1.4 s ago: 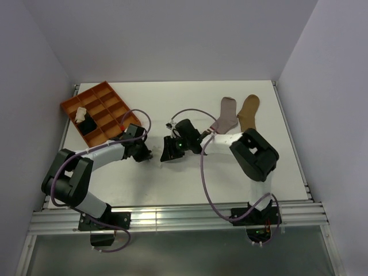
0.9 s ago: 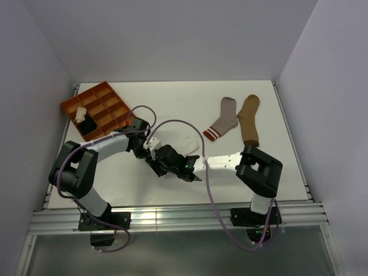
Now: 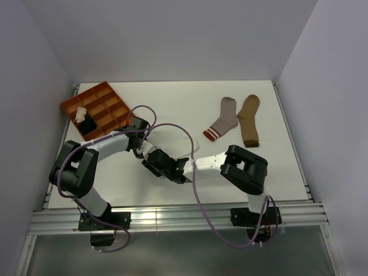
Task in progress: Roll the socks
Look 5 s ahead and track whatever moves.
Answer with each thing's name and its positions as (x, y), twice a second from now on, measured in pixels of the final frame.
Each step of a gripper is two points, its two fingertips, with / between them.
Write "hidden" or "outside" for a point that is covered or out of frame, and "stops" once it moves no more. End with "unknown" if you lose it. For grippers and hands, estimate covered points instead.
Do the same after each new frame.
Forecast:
robot's left gripper: (150, 157)/(150, 156) (150, 157)/(150, 156) (140, 160)/(150, 153) (145, 162)/(154, 153) (154, 162)/(161, 156) (157, 159)/(157, 159) (155, 158)/(155, 158) (155, 158)/(155, 158) (155, 158)/(155, 158) (150, 161)/(156, 158) (147, 161)/(157, 154)
robot's right gripper: (152, 166)/(157, 161) (156, 164)/(156, 164) (160, 162)/(160, 162) (165, 165)/(165, 165) (165, 166)/(165, 166) (166, 165)/(167, 165) (159, 167)/(165, 162) (159, 169)/(165, 164) (160, 170)/(163, 167) (164, 166)/(164, 166) (167, 168)/(167, 168)

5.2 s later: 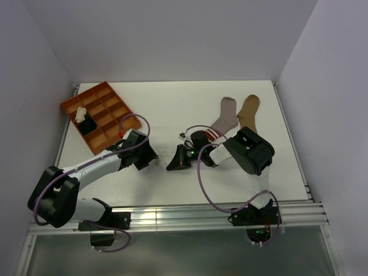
white sock: (175, 156) (177, 155) (179, 155) (181, 154) (183, 154) (184, 154) (184, 154) (184, 154) (184, 154) (182, 154) (178, 156)
robot's left gripper: (148, 164)/(157, 157) (154, 165)/(160, 160) (159, 161)/(160, 160) (160, 160)/(161, 160) (160, 160)/(162, 160) (161, 160)/(162, 160) (161, 160)/(162, 160) (161, 160)/(162, 160) (161, 160)/(162, 160) (159, 161)/(163, 160) (151, 160)/(163, 153)

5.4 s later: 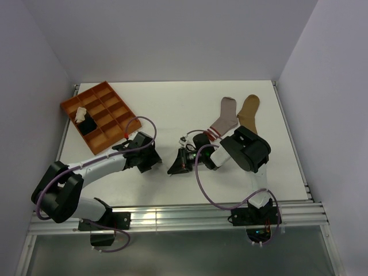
white sock: (177, 159) (177, 159) (177, 159) (179, 158) (180, 157) (181, 157) (181, 157) (181, 156) (178, 150) (176, 150) (173, 154)
robot's left gripper: (151, 167)/(160, 161) (153, 169)/(161, 164) (159, 165)/(159, 165) (159, 164)/(159, 164) (159, 164)/(159, 164) (160, 164)/(160, 164) (160, 164)/(160, 164) (159, 163)/(159, 163) (159, 154)/(159, 154) (149, 156)/(160, 150) (147, 157)/(157, 149)
robot's right gripper: (168, 173)/(168, 173) (168, 173)/(168, 173) (169, 172)/(169, 172) (167, 169)/(171, 167) (164, 170)/(168, 167) (165, 172)/(169, 169) (163, 173)/(167, 170) (164, 172)/(168, 169) (164, 162)/(168, 159) (166, 159)/(166, 159) (166, 165)/(166, 165)

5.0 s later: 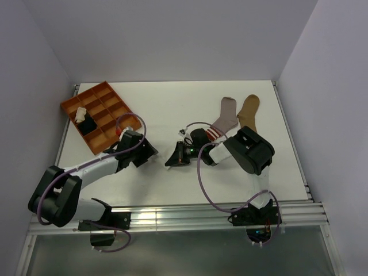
robot's left gripper: (147, 159)/(157, 151) (150, 164)/(158, 157) (157, 160)/(160, 158) (160, 158)/(160, 158) (162, 158)/(162, 157) (162, 158)/(162, 157) (160, 157)/(160, 157) (151, 164)/(160, 156) (151, 165)/(159, 157) (156, 163)/(163, 156) (158, 159)/(160, 158)

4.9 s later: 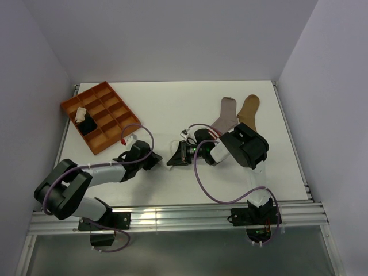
robot's left gripper: (158, 159)/(160, 157) (161, 157)/(161, 157) (162, 158)/(162, 158) (162, 158)/(162, 158) (160, 158)/(161, 157) (151, 163)/(161, 154) (152, 161)/(162, 153) (158, 163)/(167, 156) (163, 150)/(172, 147) (171, 152)/(174, 151) (168, 149)/(168, 149)
robot's right gripper: (168, 165)/(168, 165) (169, 162)/(172, 163) (165, 164)/(170, 161) (165, 166)/(171, 162) (168, 162)/(168, 162) (169, 161)/(169, 161) (172, 164)/(172, 164) (174, 166)/(174, 166) stops

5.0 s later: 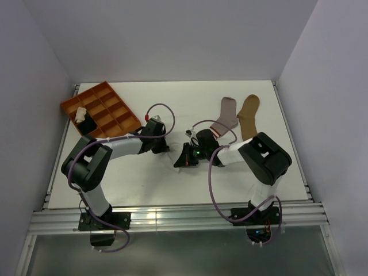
white sock: (178, 157) (177, 157) (175, 156) (172, 156) (171, 156) (171, 156) (171, 156) (172, 156) stops
robot's left gripper: (168, 149)/(168, 149) (167, 149)/(167, 149) (166, 149)/(166, 149) (165, 146)/(166, 145) (145, 138)/(158, 131) (146, 162)/(158, 154) (153, 163)/(162, 156) (160, 158)/(161, 157) stops
robot's right gripper: (175, 166)/(175, 166) (176, 166)/(176, 166) (176, 166)/(176, 166) (171, 165)/(171, 165) (168, 166)/(168, 166) (167, 166)/(167, 166) (167, 166)/(167, 166) (167, 166)/(167, 166) (172, 164)/(177, 163) (166, 168)/(173, 163) (167, 169)/(169, 167)

